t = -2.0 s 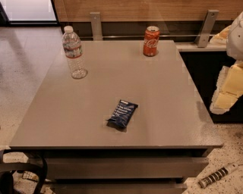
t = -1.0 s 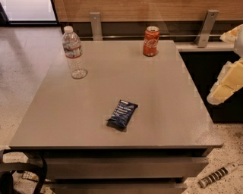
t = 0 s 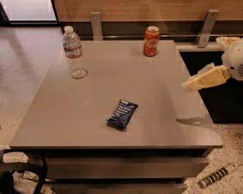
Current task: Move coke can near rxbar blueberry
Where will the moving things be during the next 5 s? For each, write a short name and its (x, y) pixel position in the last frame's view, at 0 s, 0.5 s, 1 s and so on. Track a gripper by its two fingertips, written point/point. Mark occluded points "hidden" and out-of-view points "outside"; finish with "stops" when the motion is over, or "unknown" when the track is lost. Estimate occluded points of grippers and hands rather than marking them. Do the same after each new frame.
robot gripper with yellow fingers: (183, 87)/(217, 39) (181, 71)/(222, 22) (180, 65)/(224, 17) (172, 54)/(217, 13) (158, 40)/(201, 10) (148, 37)/(187, 13) (144, 35)/(178, 15) (143, 36)/(176, 18) (142, 38)/(174, 24) (140, 42)/(170, 30) (138, 44)/(166, 33)

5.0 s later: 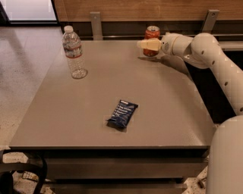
red coke can: (151, 41) (151, 41) (152, 40) (151, 40) (155, 40) (162, 41) (171, 44) (176, 51) (174, 62) (170, 73) (159, 86)
robot gripper with yellow fingers: (138, 44)/(166, 33) (139, 43)/(160, 34) (142, 41)/(155, 36) (142, 41)/(153, 36) (146, 41)/(158, 36) (153, 42)/(166, 36) (161, 45)/(175, 39) (165, 54)/(180, 46) (163, 65)/(178, 55) (158, 77)/(174, 65) (146, 90)/(164, 77)

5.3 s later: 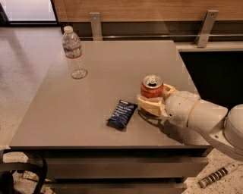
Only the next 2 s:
red coke can: (151, 95) (151, 99) stops
robot gripper with yellow fingers: (138, 99)/(158, 85) (138, 103)/(158, 89) (137, 104)/(158, 90) (133, 108)/(158, 88) (126, 120)/(161, 83)

